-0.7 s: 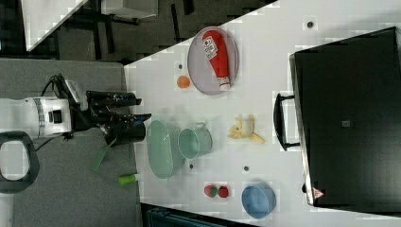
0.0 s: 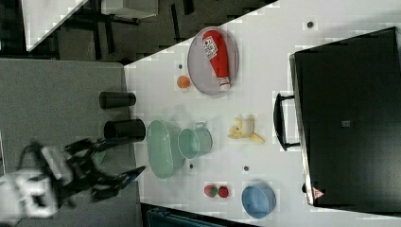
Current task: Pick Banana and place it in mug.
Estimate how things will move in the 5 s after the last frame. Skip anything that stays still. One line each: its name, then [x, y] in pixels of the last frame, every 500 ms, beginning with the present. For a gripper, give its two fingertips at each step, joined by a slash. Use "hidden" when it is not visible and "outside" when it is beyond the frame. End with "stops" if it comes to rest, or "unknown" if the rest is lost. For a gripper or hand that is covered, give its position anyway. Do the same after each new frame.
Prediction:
peeled yellow toy banana: [246, 130] [246, 130] [246, 130] [246, 131] [237, 134] [203, 138] [169, 143] [145, 146] [150, 147] [156, 148] [176, 150]
black robot gripper: [123, 141]/[146, 167] [171, 135]/[190, 158] [219, 129]/[234, 148] [237, 126]/[250, 143] [234, 130]/[246, 142] [200, 135]/[211, 145] [166, 140]/[176, 148] [143, 144]/[152, 151] [147, 145]/[155, 151] [151, 146]/[159, 152] [167, 144]/[176, 158]

